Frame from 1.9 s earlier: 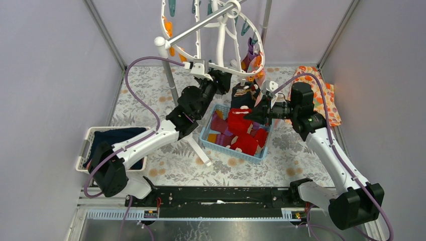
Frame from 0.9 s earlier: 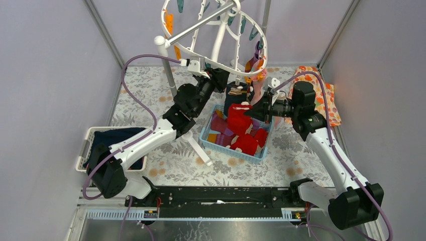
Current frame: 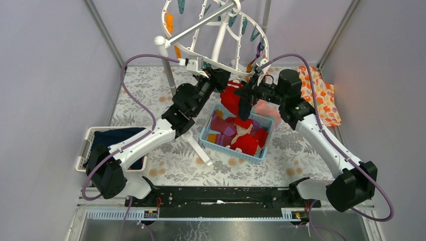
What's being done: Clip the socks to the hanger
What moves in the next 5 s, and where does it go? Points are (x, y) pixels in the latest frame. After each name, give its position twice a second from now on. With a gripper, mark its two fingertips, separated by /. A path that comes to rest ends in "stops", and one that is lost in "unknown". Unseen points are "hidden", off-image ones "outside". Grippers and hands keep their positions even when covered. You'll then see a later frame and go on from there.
white round clip hanger: (216, 32) (216, 32) (216, 32) (216, 33) (214, 34) (212, 35) (209, 34) stops
red sock with striped cuff: (231, 99) (230, 97) (231, 98) (230, 101) (226, 105) (224, 106) (224, 104) (225, 103) stops
robot's left gripper: (225, 68)/(229, 68) (225, 68)/(230, 68) (224, 69)/(229, 69) (224, 71)/(228, 71) (222, 73)/(226, 74) (222, 74)/(227, 75) stops
robot's right gripper: (234, 91)/(234, 91) (233, 88)/(233, 88) (233, 88)/(233, 88) (235, 87)/(235, 87) (229, 96)/(229, 96) (227, 98)/(227, 98) (228, 93)/(228, 93) stops

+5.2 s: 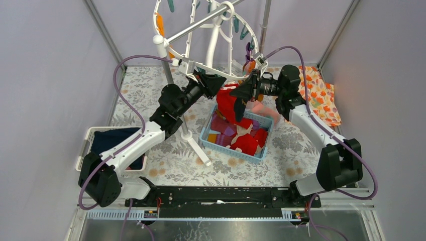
robot's left gripper: (223, 76)/(226, 77) (223, 76)/(226, 77) (224, 76)/(227, 77) (224, 76)/(227, 77) (224, 75)/(227, 76) (224, 75)/(227, 76) (224, 74)/(227, 76) (223, 74)/(226, 76) (224, 75)/(227, 76) (226, 77)/(229, 78) (226, 79)/(234, 84)
robot's right gripper: (230, 93)/(230, 93) (230, 92)/(230, 92) (229, 92)/(229, 92) (229, 91)/(229, 91) (229, 90)/(229, 90) (227, 91)/(227, 91) (227, 90)/(227, 90) (226, 88)/(226, 88) (226, 86)/(226, 86) (226, 85)/(226, 85) (228, 90)/(228, 89)

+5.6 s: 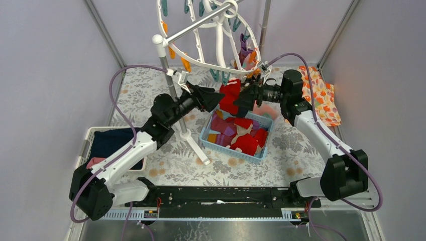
robot's left gripper: (215, 89)/(225, 93) (211, 101)/(219, 106) (213, 97)/(220, 103) (217, 91)/(222, 96) (218, 89)/(220, 91) (212, 91)/(219, 97) (205, 98)/(217, 111) (200, 113)/(211, 122) (200, 128)/(209, 135) stops
robot's right gripper: (233, 102)/(237, 95) (240, 115)/(245, 103) (245, 113)/(249, 95) (245, 112)/(247, 94) (245, 114)/(246, 95) (247, 119)/(247, 97) (247, 128)/(247, 107) (247, 136)/(250, 122) (247, 142)/(249, 129) (246, 145)/(247, 135) (248, 134)/(248, 134)

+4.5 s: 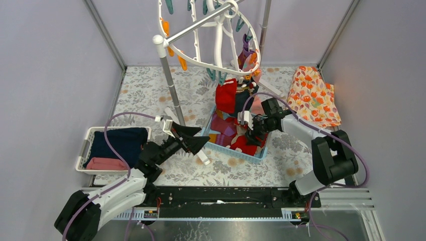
beige sock with red cuff: (242, 130) (241, 128) (240, 127) (240, 132) (241, 134) (241, 134) (241, 134) (241, 135) (242, 135) (241, 133) (236, 137)
red sock with white figure: (245, 144) (244, 141) (245, 137) (249, 139) (253, 145) stops
robot's left gripper: (202, 128)/(210, 136) (202, 129)/(210, 138) (212, 133)/(217, 141) (222, 136)/(231, 143) (218, 133)/(228, 142) (210, 133)/(219, 144) (207, 134)/(217, 146) (207, 134)/(216, 146) (210, 137)/(218, 152) (214, 123)/(223, 144) (218, 113)/(227, 132)
robot's right gripper: (246, 145)/(247, 134) (248, 134)/(248, 134) (252, 124)/(252, 124) (252, 133)/(252, 132) (258, 150)/(258, 137) (250, 125)/(250, 114) (246, 128)/(246, 119) (248, 124)/(248, 124) (250, 126)/(250, 126) (248, 117)/(248, 117) (246, 127)/(246, 127)

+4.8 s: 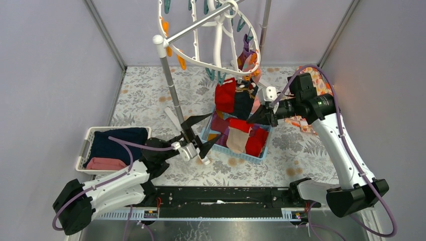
beige sock with red cuff: (238, 136) (233, 140) (230, 144) (230, 146) (230, 144) (231, 143) (233, 136) (247, 122) (251, 132) (245, 138) (246, 139)
red sock with white figure: (254, 146) (254, 146) (254, 146) (254, 146) (254, 146) (254, 146) (254, 146) (254, 146) (254, 146) (253, 145) (249, 137)
robot's left gripper: (213, 115)/(224, 135) (227, 117)/(232, 134) (234, 131)/(234, 131) (224, 131)/(224, 131) (227, 129)/(227, 129) (226, 128)/(226, 128) (226, 127)/(227, 128) (201, 119)/(214, 130) (202, 121)/(217, 133) stops
robot's right gripper: (247, 122)/(247, 122) (243, 132)/(243, 132) (241, 134)/(241, 133) (251, 141)/(247, 121) (240, 141)/(236, 125) (236, 133)/(234, 124) (235, 124)/(235, 124) (247, 105)/(247, 105) (249, 128)/(250, 117) (254, 149)/(257, 139) (250, 124)/(250, 124)

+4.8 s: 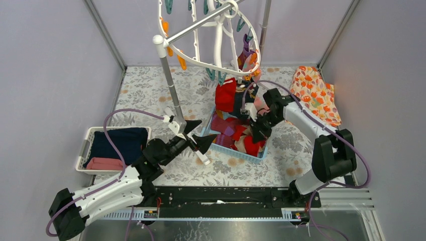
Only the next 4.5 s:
beige sock with red cuff: (244, 137) (250, 144) stops
red sock with white figure: (252, 144) (245, 123) (244, 123) (243, 124) (242, 136) (242, 141) (237, 142) (232, 144) (235, 141) (236, 139)
robot's left gripper: (203, 122)/(217, 134) (203, 122)/(217, 135) (204, 122)/(217, 135) (214, 130)/(224, 144) (229, 137)/(233, 158) (241, 148)/(241, 148) (230, 142)/(230, 142) (232, 140)/(232, 140) (234, 132)/(234, 132) (236, 130)/(236, 130)
robot's right gripper: (253, 142)/(253, 142) (249, 108)/(249, 108) (248, 104)/(248, 104) (247, 114)/(247, 114) (245, 130)/(245, 130) (247, 131)/(247, 131) (250, 127)/(253, 111) (252, 156)/(243, 133) (245, 152)/(237, 132) (241, 142)/(236, 127)

